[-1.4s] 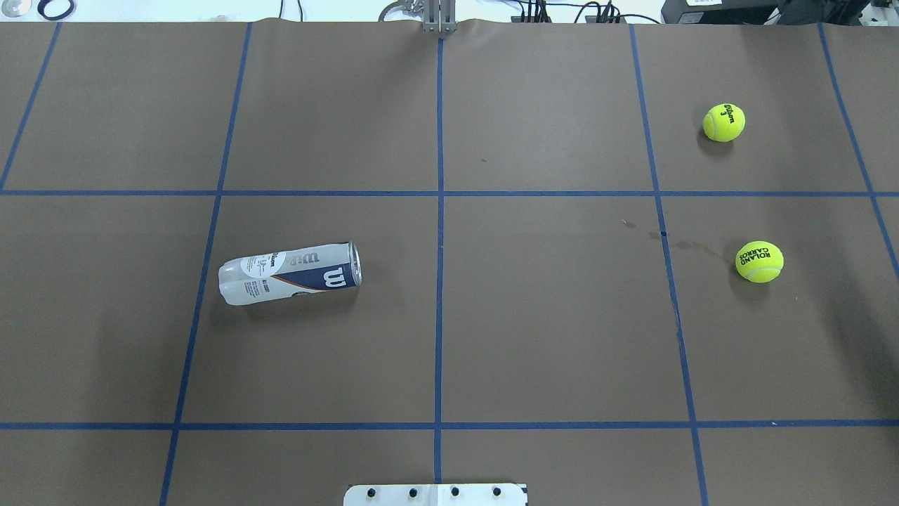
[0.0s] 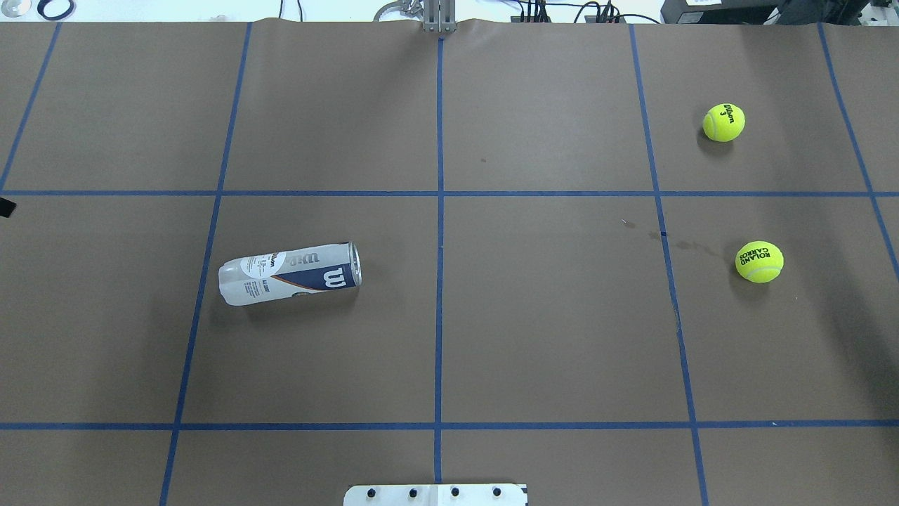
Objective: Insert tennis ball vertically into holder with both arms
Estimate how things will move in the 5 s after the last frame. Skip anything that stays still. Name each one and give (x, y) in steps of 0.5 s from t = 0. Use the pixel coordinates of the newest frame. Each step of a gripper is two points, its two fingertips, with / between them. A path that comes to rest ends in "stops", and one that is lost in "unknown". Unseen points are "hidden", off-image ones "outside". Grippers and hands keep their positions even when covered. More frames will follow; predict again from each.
robot's left gripper: outside/(8, 213) (98, 170)/(129, 199) (216, 160)/(245, 200) (279, 188)/(307, 232) (305, 209)/(332, 254) (314, 223)/(339, 269) (325, 237)/(340, 287) (339, 232)/(349, 283) (340, 239)/(348, 288) (345, 239)/(352, 288) (348, 238)/(355, 287)

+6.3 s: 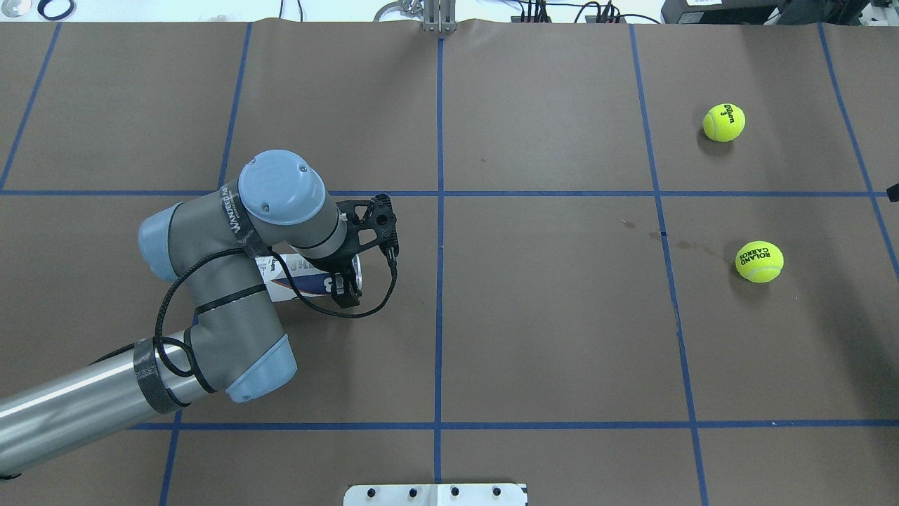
Wilson tennis ball can: (291, 275) (310, 264) (329, 253) (349, 242) (387, 225) (428, 208) (456, 202) (451, 222) (441, 230) (445, 237) (453, 249)
robot's left gripper: (347, 249)/(354, 296) (350, 251)/(356, 292) (363, 232)/(369, 274) (392, 196)/(408, 240) (432, 165)/(457, 208) (451, 134)/(478, 176) (453, 143)/(482, 184) (442, 171)/(469, 209) (426, 182)/(452, 218) (435, 197)/(460, 237) (446, 213)/(471, 256)
robot's right gripper: (892, 197)/outside (892, 197)/outside (892, 196)/outside (892, 196)/outside (889, 195)/outside (883, 190)/outside (880, 191)/outside (877, 194)/outside (872, 196)/outside stops

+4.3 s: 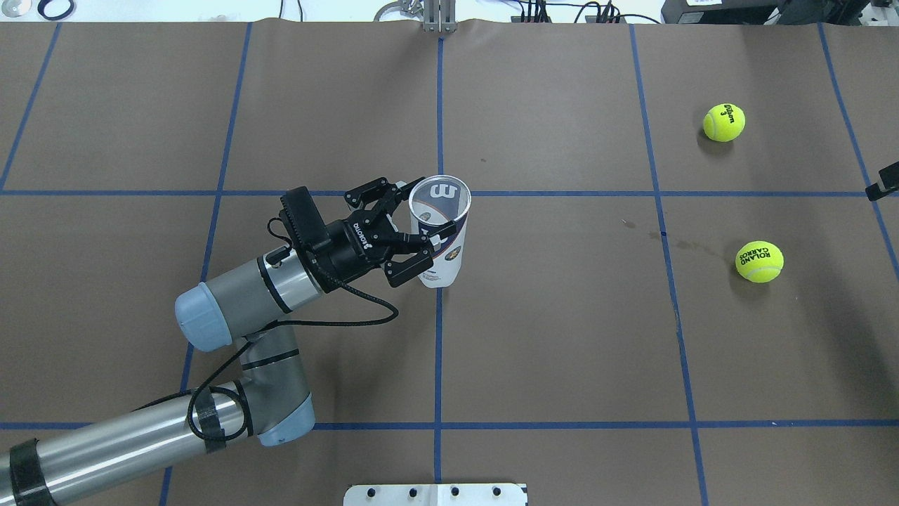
Wilson tennis ball can: (440, 231) (452, 245) (452, 251) (450, 256) (447, 260) (444, 261) (443, 261) (446, 262) (447, 264) (446, 269) (446, 273)
robot's left gripper: (428, 186)/(454, 224) (445, 207)/(470, 249) (445, 219)/(469, 261) (445, 228)/(469, 269) (440, 222)/(466, 263) (418, 216)/(451, 261) (416, 217)/(449, 263) (417, 219)/(450, 265) (417, 223)/(450, 269) (420, 230)/(453, 278) (426, 240)/(458, 289)
robot's right gripper: (871, 196)/outside (868, 198)/outside (867, 198)/outside (866, 196)/outside (866, 196)/outside (865, 195)/outside (864, 194)/outside (863, 194)/outside (857, 197)/outside (850, 197)/(897, 194) (836, 199)/(882, 194)

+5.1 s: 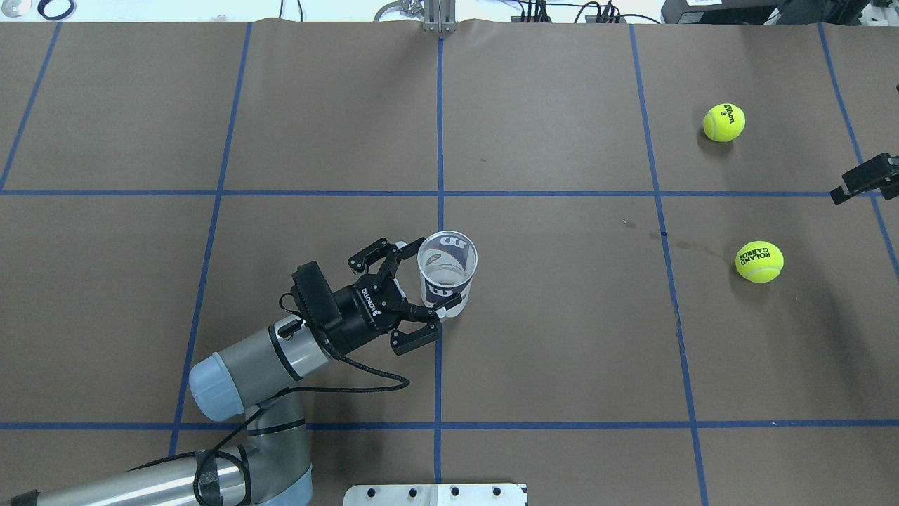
yellow Roland Garros tennis ball: (759, 261) (759, 261) (759, 261) (759, 261) (759, 261) (757, 261) (753, 261) (723, 245) (642, 227) (559, 219) (492, 221)
robot's right gripper: (836, 199)/(882, 194) (835, 199)/(881, 195) (812, 201)/(857, 197) (766, 228)/(810, 225) (749, 255)/(793, 250) (743, 263)/(786, 258) (743, 264)/(772, 261) (718, 247)/(748, 246) (630, 222)/(662, 230) (542, 209)/(577, 225) (465, 213)/(505, 233)

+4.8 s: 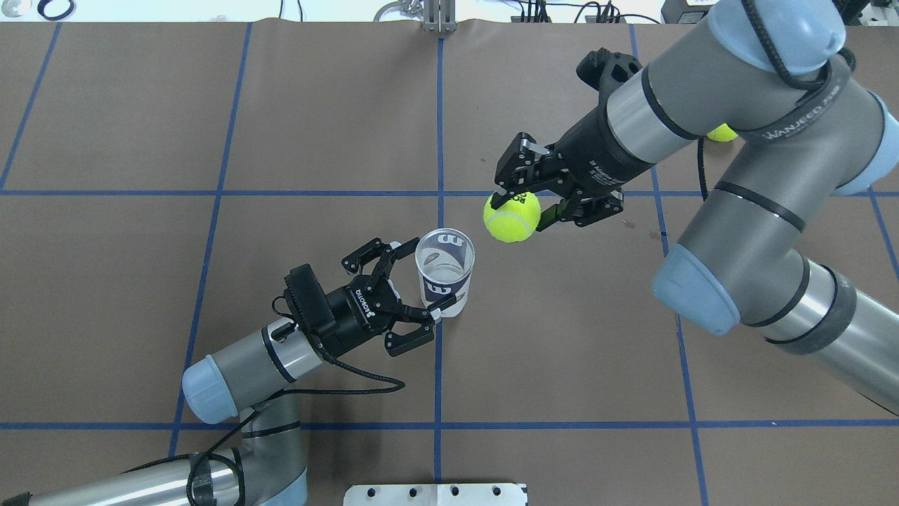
yellow Roland Garros tennis ball: (511, 215) (458, 231) (449, 238) (449, 243) (447, 257) (444, 279) stops
robot's right gripper: (488, 208)/(527, 227) (436, 225)/(478, 245) (432, 231)/(473, 250) (430, 236)/(471, 255) (427, 236)/(476, 258) (423, 231)/(486, 258) (513, 197)/(570, 221) (661, 150)/(713, 155) (709, 114)/(759, 114) (703, 113)/(752, 112) (698, 127)/(746, 125)

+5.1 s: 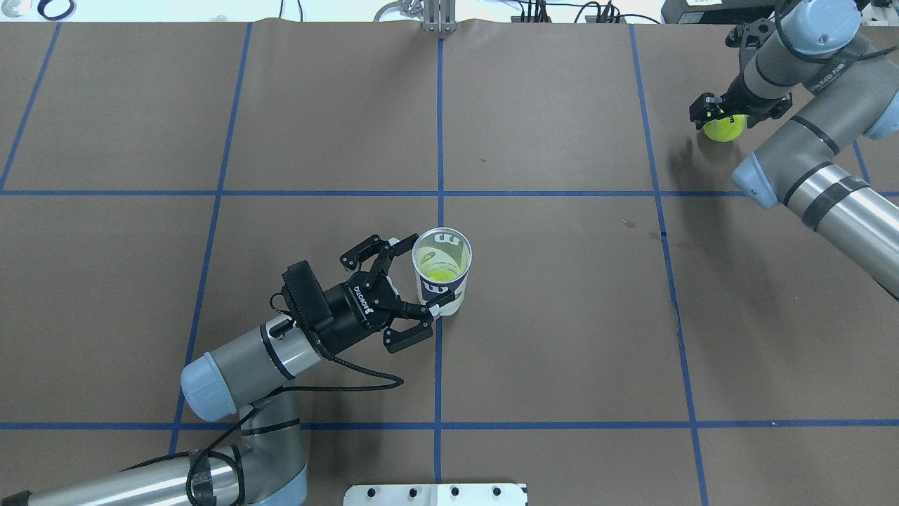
yellow Wilson tennis ball: (723, 122) (720, 110) (670, 106) (591, 162) (512, 218) (466, 250) (459, 254) (452, 259) (452, 261) (450, 269) (448, 277)
robot's left gripper: (421, 240)/(453, 290) (421, 240)/(453, 290) (420, 240)/(452, 290) (421, 240)/(454, 291) (422, 241)/(455, 291) (423, 241)/(455, 291) (423, 241)/(455, 292) (423, 241)/(455, 292) (422, 241)/(454, 292) (422, 241)/(454, 292) (402, 234)/(434, 286)
robot's right gripper: (700, 128)/(747, 126) (707, 113)/(741, 112) (647, 111)/(685, 117) (534, 196)/(576, 212) (456, 239)/(501, 255) (441, 243)/(488, 259) (434, 250)/(481, 266) (427, 252)/(474, 268) (426, 251)/(480, 268) (421, 248)/(487, 268) (449, 217)/(514, 241)

